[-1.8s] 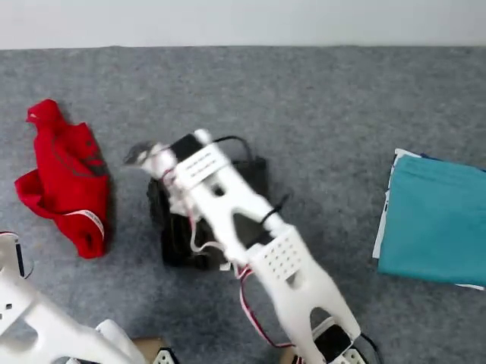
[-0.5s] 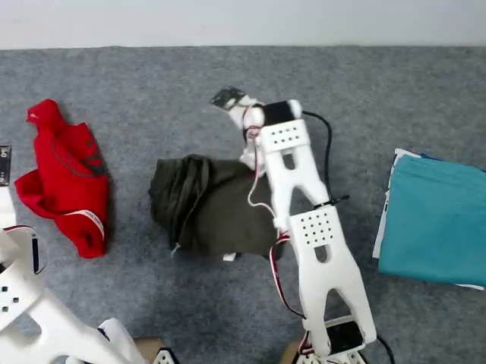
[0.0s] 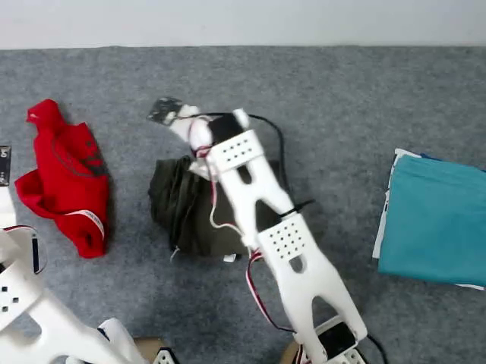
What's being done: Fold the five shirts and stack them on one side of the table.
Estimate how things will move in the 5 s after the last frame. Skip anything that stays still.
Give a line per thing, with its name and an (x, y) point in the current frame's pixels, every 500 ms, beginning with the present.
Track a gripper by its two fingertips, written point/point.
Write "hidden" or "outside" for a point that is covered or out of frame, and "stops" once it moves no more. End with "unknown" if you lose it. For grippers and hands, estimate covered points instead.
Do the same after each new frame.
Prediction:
left gripper: (29, 249)/(40, 251) (29, 249)/(40, 251) (84, 205)/(99, 208) (140, 161)/(158, 165) (161, 158)/(182, 163) (156, 179)/(167, 180) (131, 157)/(149, 159) (145, 180)/(166, 185) (159, 203)/(182, 211) (165, 197)/(183, 203) (171, 191)/(184, 196)
right gripper: (211, 182)/(219, 176) (189, 180)/(197, 174) (226, 174)/(234, 168) (262, 168)/(271, 163) (264, 167)/(273, 162) (267, 168)/(276, 164) (279, 167)/(289, 163) (285, 160)/(296, 157) (291, 154)/(302, 150) stops

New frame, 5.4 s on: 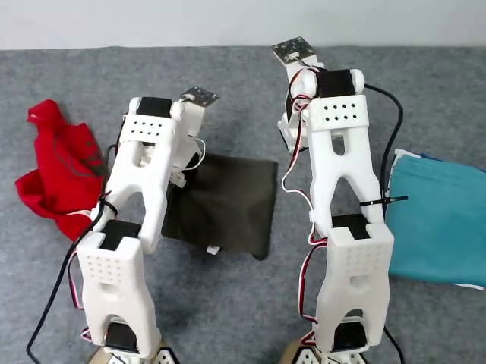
dark olive shirt: (214, 201) (214, 204) (214, 202) (214, 200) (213, 201) (212, 201) (210, 199) (207, 194) (203, 193) stops
left gripper: (175, 186)/(185, 190) (174, 197)/(185, 201) (173, 190)/(184, 193) (171, 181)/(184, 185) (164, 177)/(188, 181) (161, 184)/(182, 188) (157, 189)/(169, 193) (159, 175)/(168, 179) (149, 177)/(161, 180) (145, 191)/(159, 195) (140, 206)/(158, 211)

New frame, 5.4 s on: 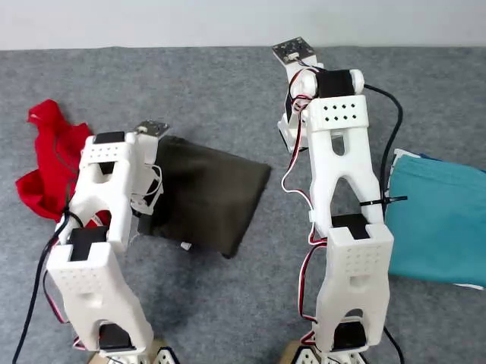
dark olive shirt: (200, 194) (201, 192) (199, 188) (189, 180) (191, 186) stops
left gripper: (137, 218)/(157, 224) (149, 210)/(157, 213) (134, 197)/(143, 200) (121, 182)/(130, 184) (117, 169)/(136, 169) (88, 167)/(110, 165) (48, 170)/(68, 166) (8, 173)/(27, 167) stops
right gripper: (293, 154)/(305, 150) (293, 154)/(305, 150) (293, 154)/(305, 150) (291, 155)/(302, 151) (279, 160)/(291, 155) (256, 166)/(266, 161) (226, 173)/(234, 167) (196, 180)/(203, 173) (194, 180)/(202, 174) (195, 213)/(203, 206) (200, 239)/(208, 232)

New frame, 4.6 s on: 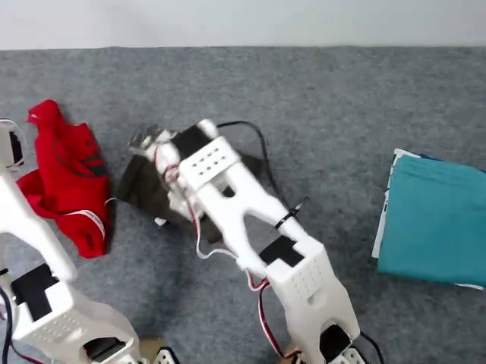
dark olive shirt: (189, 184) (189, 185) (189, 185) (189, 185) (191, 187) (205, 183) (225, 177) (249, 170) (263, 167) stops
left gripper: (8, 173)/(27, 167) (8, 173)/(27, 167) (10, 175)/(28, 169) (16, 182)/(33, 175) (17, 183)/(34, 177) (15, 183)/(31, 178) stops
right gripper: (195, 221)/(204, 215) (197, 233)/(205, 226) (188, 217)/(197, 210) (187, 218)/(197, 211) (193, 235)/(203, 228) (229, 225)/(238, 220) (260, 204)/(268, 199) (288, 177)/(295, 170) (300, 164)/(310, 157) (282, 163)/(304, 159) (266, 155)/(298, 158)

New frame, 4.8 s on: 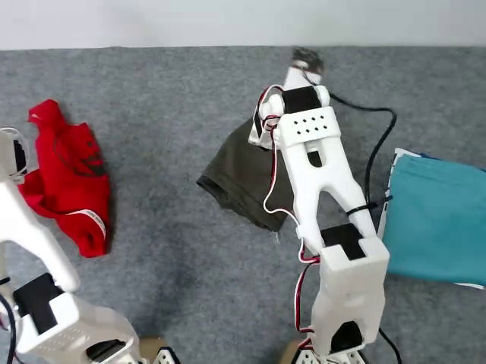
dark olive shirt: (263, 168) (263, 168) (265, 168) (284, 181) (339, 188) (395, 194) (436, 201) (437, 207) (437, 212) stops
right gripper: (265, 152)/(297, 152) (268, 162)/(298, 169) (276, 167)/(286, 170) (299, 177)/(309, 178) (354, 188)/(364, 190) (410, 199)/(418, 201) (446, 211)/(455, 214) (430, 228)/(439, 231) (416, 245)/(425, 249) (433, 248)/(443, 252) (438, 246)/(448, 250)

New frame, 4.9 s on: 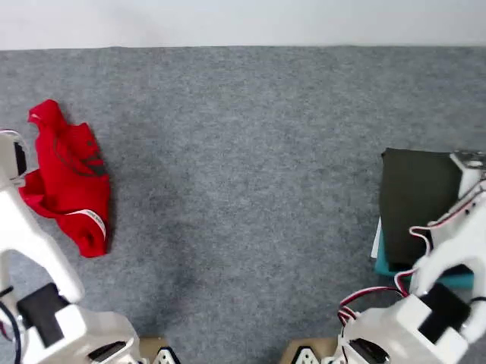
red shirt: (67, 180) (67, 180) (67, 180) (66, 179) (67, 175) (115, 188) (156, 203) (163, 207) stops
left gripper: (14, 186)/(30, 180) (17, 195)/(39, 190) (19, 203)/(47, 199) (31, 201)/(48, 199) (60, 175)/(69, 174) (151, 187)/(160, 189) (197, 187)/(220, 194) (113, 172)/(145, 173) (30, 190)/(61, 185) (1, 210)/(31, 205) (1, 210)/(30, 205)
right gripper: (448, 249)/(458, 253) (410, 239)/(420, 240) (371, 229)/(383, 226) (356, 224)/(368, 221) (356, 224)/(368, 221) (356, 224)/(368, 221) (356, 224)/(368, 221) (306, 235)/(318, 229) (243, 259)/(256, 248) (209, 278)/(225, 263) (212, 277)/(227, 264)

